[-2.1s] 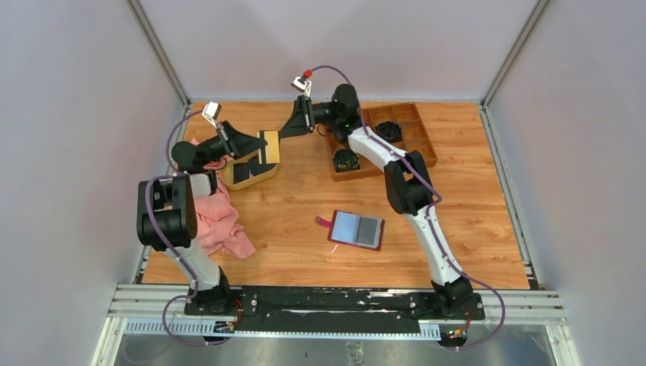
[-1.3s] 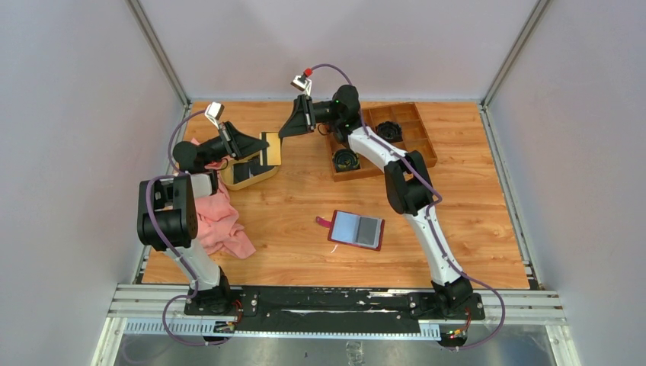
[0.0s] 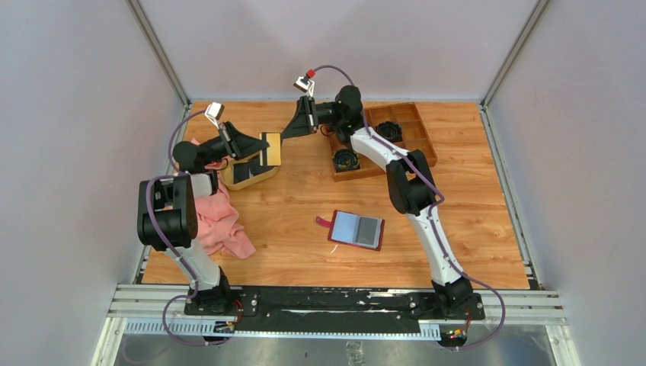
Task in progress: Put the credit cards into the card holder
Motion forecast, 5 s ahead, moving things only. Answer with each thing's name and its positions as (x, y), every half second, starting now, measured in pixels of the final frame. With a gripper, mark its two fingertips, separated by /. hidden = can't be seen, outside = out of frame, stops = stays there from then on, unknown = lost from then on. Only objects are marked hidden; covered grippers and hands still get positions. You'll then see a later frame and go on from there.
black credit card: (261, 166) (261, 166) (266, 159) (270, 151) (273, 145) (272, 144) (271, 142) (270, 141) (268, 140) (265, 140) (261, 145)
robot's right gripper: (281, 135)/(281, 136) (281, 136)/(281, 137) (280, 134)/(280, 135) (277, 135)/(277, 135) (289, 127)/(288, 127) (289, 144)/(289, 143) (283, 148)/(282, 147) (281, 147)/(281, 147) (277, 143)/(276, 143) (270, 144)/(270, 144) (266, 149)/(266, 149)

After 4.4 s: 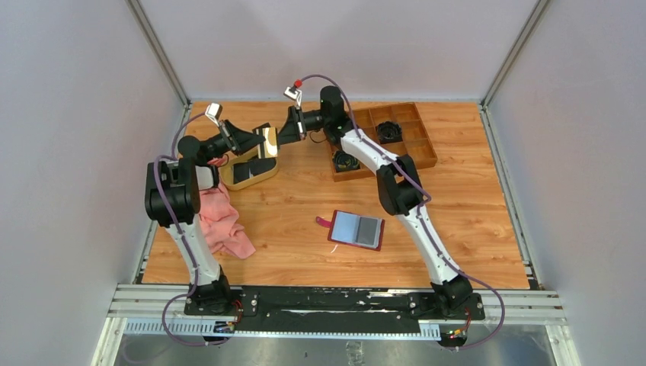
robot's left gripper: (265, 137)/(265, 137) (259, 141)/(258, 141) (254, 142)/(254, 141) (254, 142)/(254, 140) (254, 142)/(254, 140) (250, 134)/(248, 128) (243, 132)/(242, 128) (251, 134)/(250, 131) (251, 134)/(250, 132) stops
robot's right gripper: (272, 144)/(272, 144) (267, 148)/(267, 148) (262, 149)/(262, 149) stops

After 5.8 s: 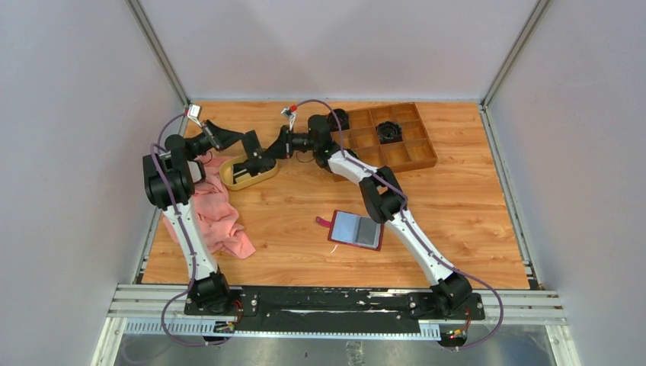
black credit card: (252, 145) (245, 136) (249, 132) (290, 168) (327, 202) (352, 224) (359, 225) (362, 218) (365, 210) (363, 212) (361, 219)
robot's left gripper: (244, 134)/(244, 134) (235, 125)/(235, 125) (234, 120)/(234, 120) (279, 152)/(279, 152) (329, 198)/(329, 198) (353, 212)/(353, 212) (356, 211)/(356, 211) (340, 215)/(345, 231) (348, 212)/(352, 225) (362, 203)/(362, 208) (359, 205)/(361, 208)
robot's right gripper: (262, 155)/(263, 154) (261, 156)/(263, 150) (268, 143)/(269, 133) (347, 170)/(350, 155) (371, 221)/(370, 201) (365, 220)/(364, 203) (361, 214)/(361, 214) (366, 206)/(366, 206) (371, 197)/(371, 197) (368, 201)/(368, 201) (366, 207)/(366, 207)

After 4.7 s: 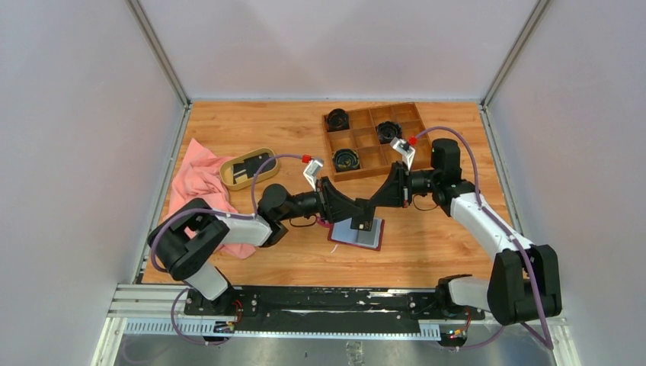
black credit card: (362, 214) (360, 222) (360, 224) (359, 224) (346, 230) (345, 227) (346, 226) (346, 225) (347, 226) stops
robot's left gripper: (362, 206)/(363, 209) (356, 203)/(357, 207) (356, 209)/(356, 212) (359, 214)/(359, 214) (341, 221)/(342, 221) (344, 213)/(344, 213) (344, 212)/(344, 212) (343, 214)/(343, 214) (343, 217)/(343, 217) stops
robot's right gripper: (367, 203)/(367, 203) (365, 211)/(365, 211) (364, 213)/(364, 213) (363, 213)/(363, 213) (372, 215)/(375, 201) (376, 227)/(376, 227) (374, 228)/(374, 228) stops

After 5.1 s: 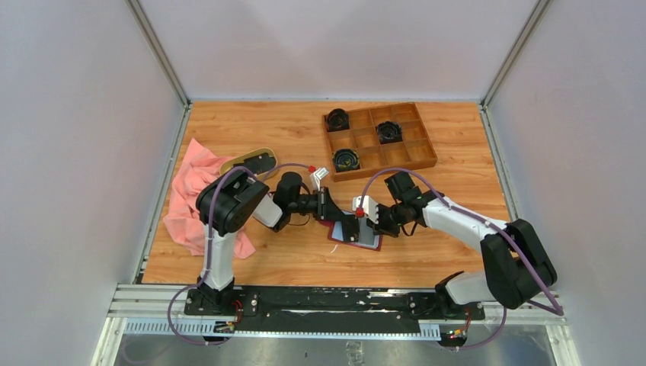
robot's left gripper: (348, 218)/(348, 218) (349, 220)/(349, 220) (351, 221)/(351, 221) (351, 221)/(351, 221) (353, 221)/(353, 221) (358, 221)/(358, 221) (359, 220)/(365, 220) (354, 207)/(362, 208) (343, 215)/(351, 218) (344, 224)/(355, 227) (350, 226)/(361, 229)
robot's right gripper: (374, 233)/(374, 233) (374, 233)/(374, 233) (373, 233)/(373, 233) (373, 233)/(373, 233) (373, 233)/(373, 233) (372, 232)/(372, 232) (373, 231)/(373, 231) (375, 226)/(375, 226) (377, 226)/(377, 225) (384, 224)/(384, 224) (384, 230)/(384, 230)

